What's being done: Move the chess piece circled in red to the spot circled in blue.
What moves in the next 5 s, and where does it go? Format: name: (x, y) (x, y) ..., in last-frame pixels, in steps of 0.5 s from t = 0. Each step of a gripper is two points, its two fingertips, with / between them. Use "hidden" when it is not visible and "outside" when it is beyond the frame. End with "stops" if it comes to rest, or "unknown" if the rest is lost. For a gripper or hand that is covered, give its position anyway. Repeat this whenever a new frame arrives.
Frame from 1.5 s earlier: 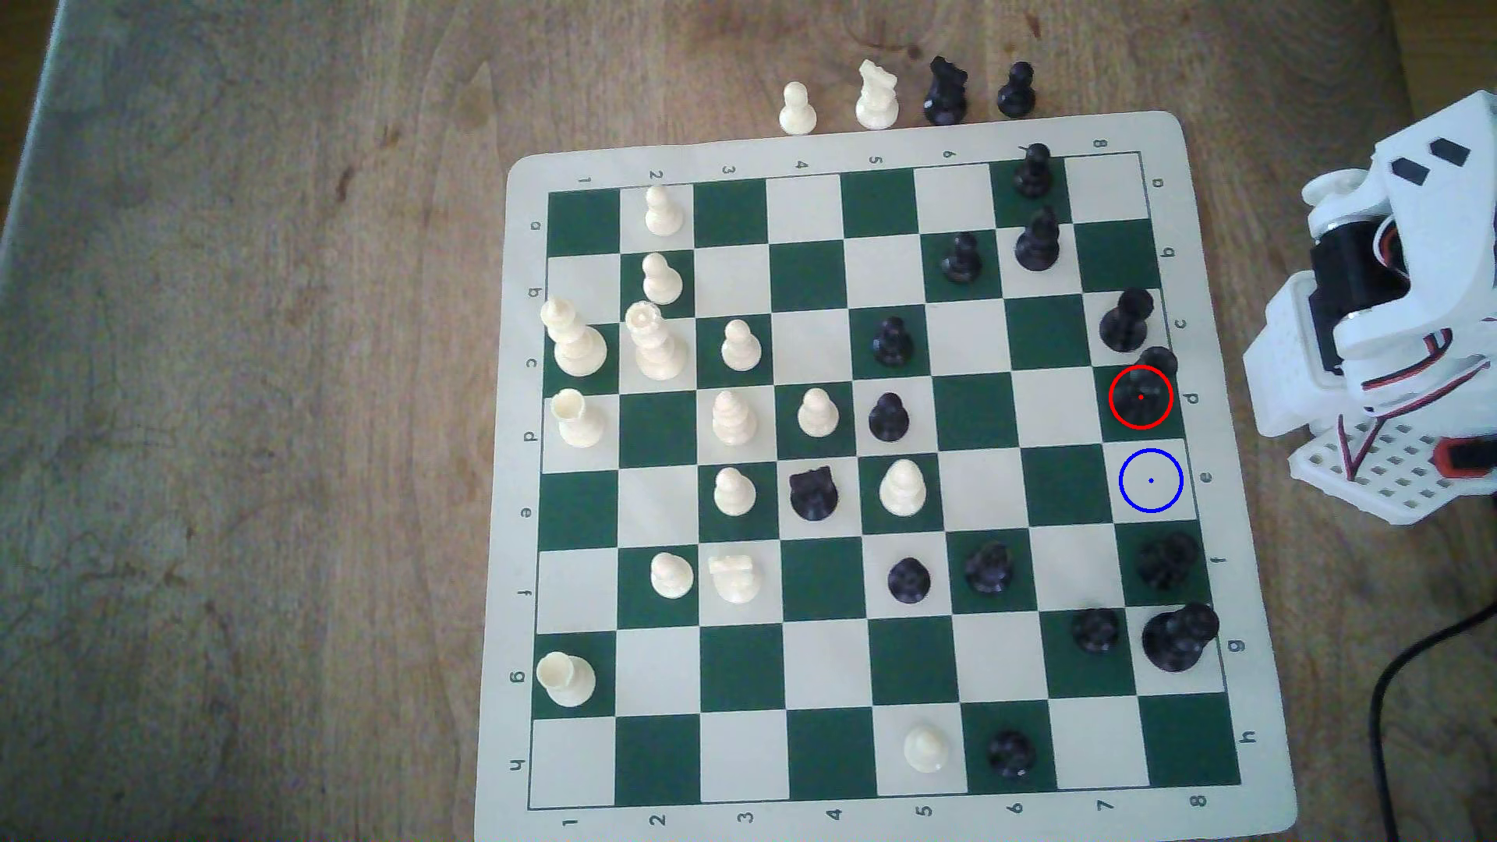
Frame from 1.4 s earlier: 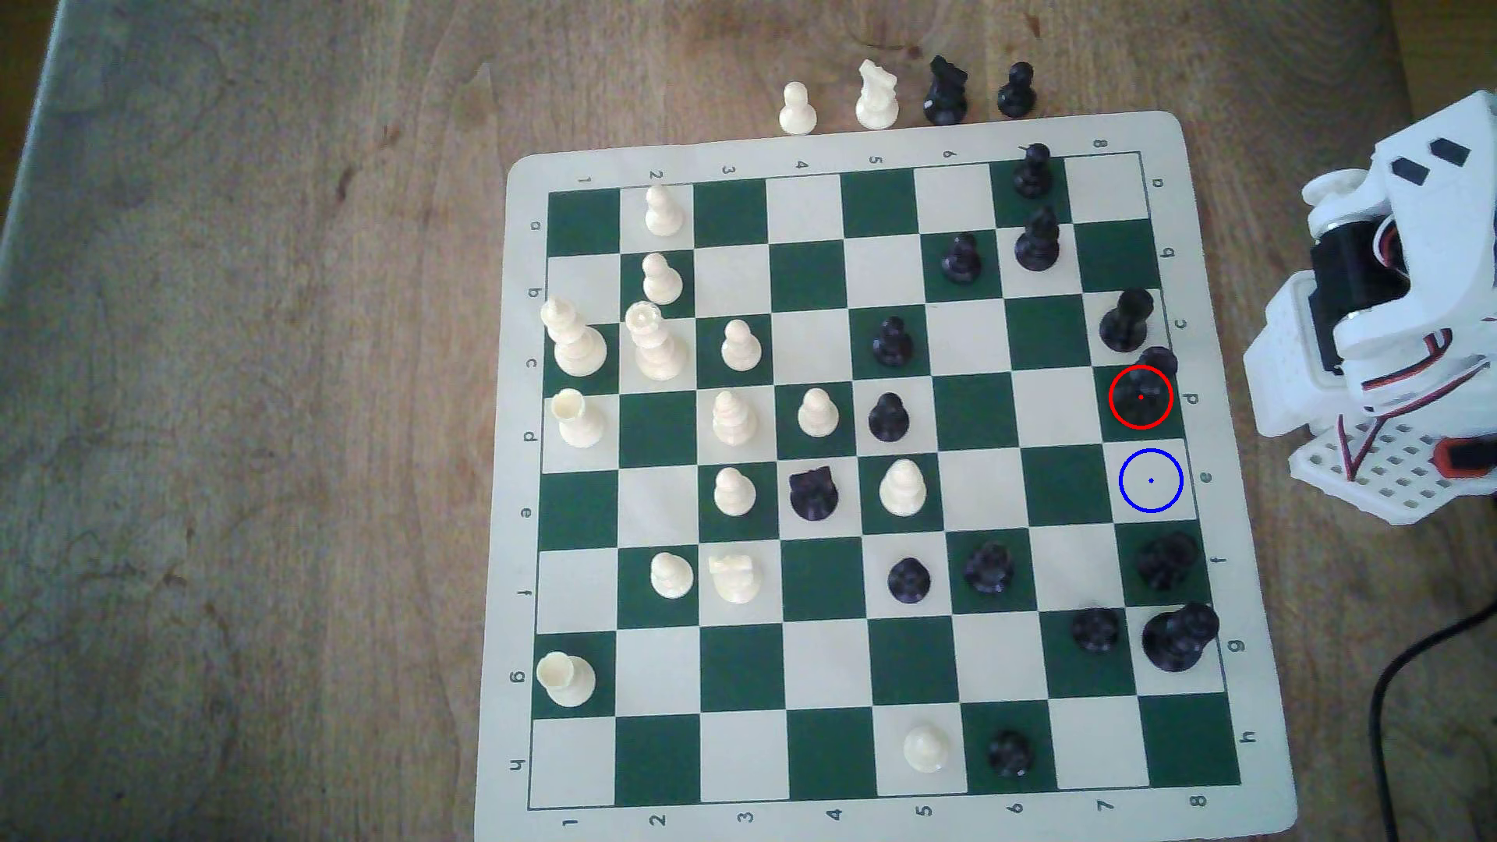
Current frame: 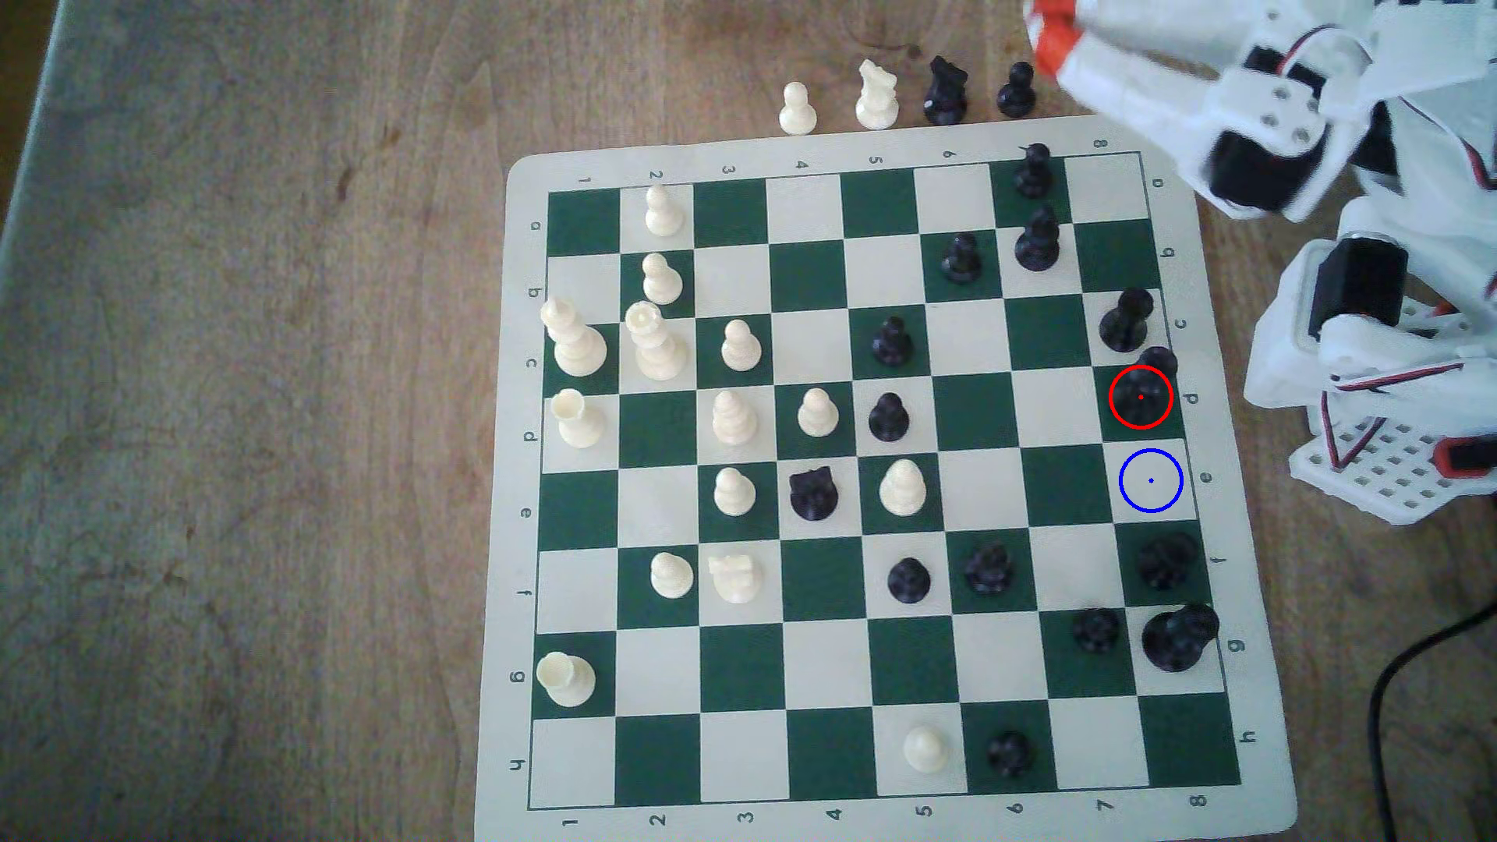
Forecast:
black chess queen: (1144, 388) (1144, 388) (1144, 388) (1144, 388) (1144, 388) (1144, 388) (1144, 388) (1144, 387) (1144, 385) (1142, 390) (1132, 423)
gripper: (1000, 67)/(1000, 67) (1103, 249)/(1103, 248) (1159, 340)/(1159, 310) (1148, 349)/(1152, 307) (1160, 361)/(1160, 321) (1159, 374)/(1158, 323) (1140, 382)/(1138, 339) (1158, 391)/(1155, 358) (1155, 392)/(1153, 373) (1177, 386)/(1176, 370) (1156, 439)/(1151, 422)

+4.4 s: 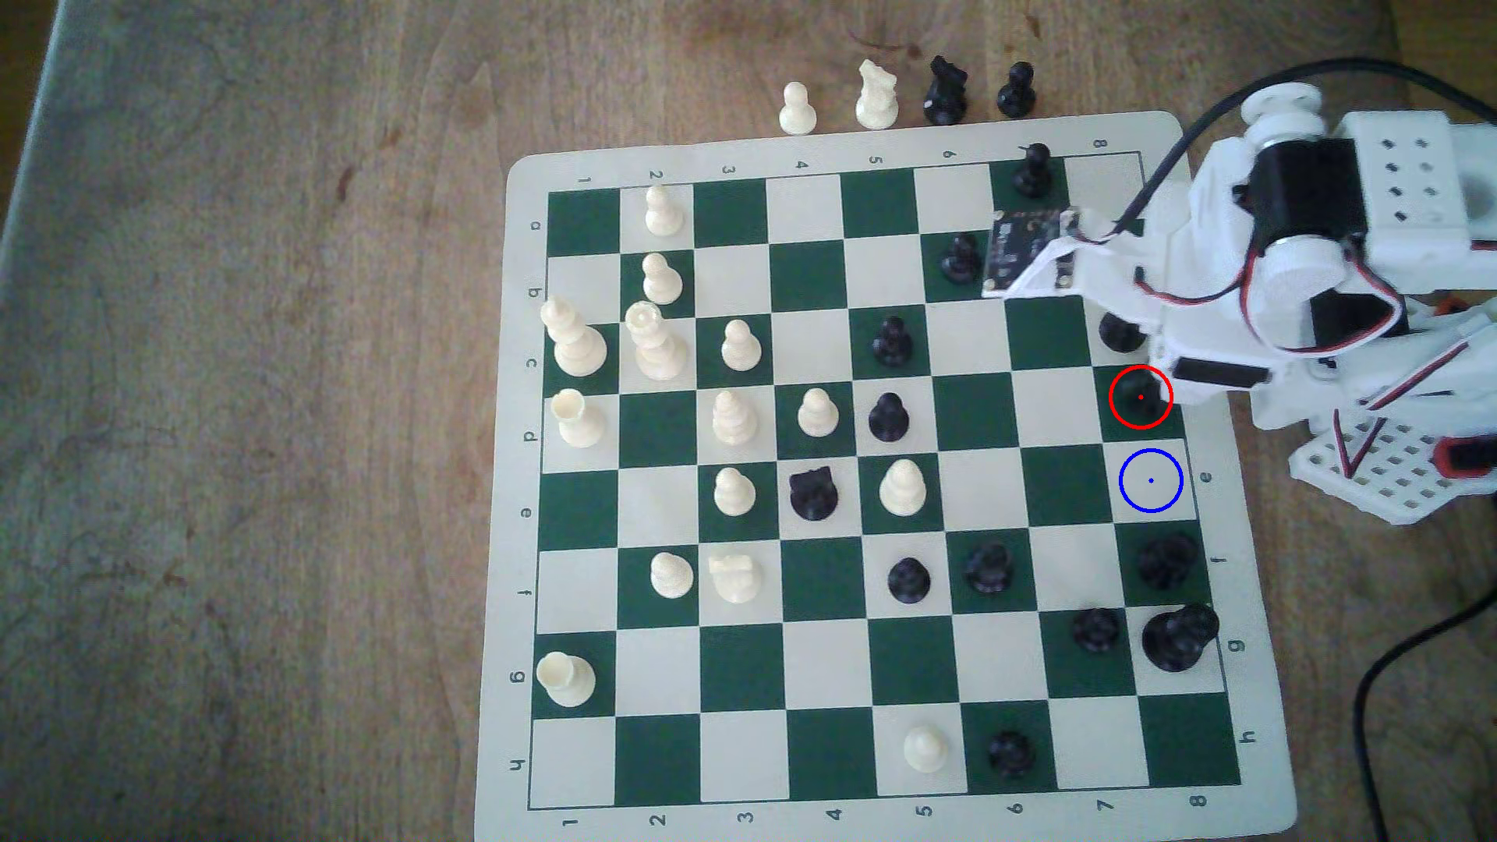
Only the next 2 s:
black chess queen: (1144, 384) (1134, 417) (1138, 451) (1151, 470) (1156, 472)
gripper: (1166, 389)/(1164, 373) (1163, 426)/(1159, 409) (1170, 466)/(1163, 450) (1164, 479)/(1156, 463) (1181, 478)/(1173, 462)

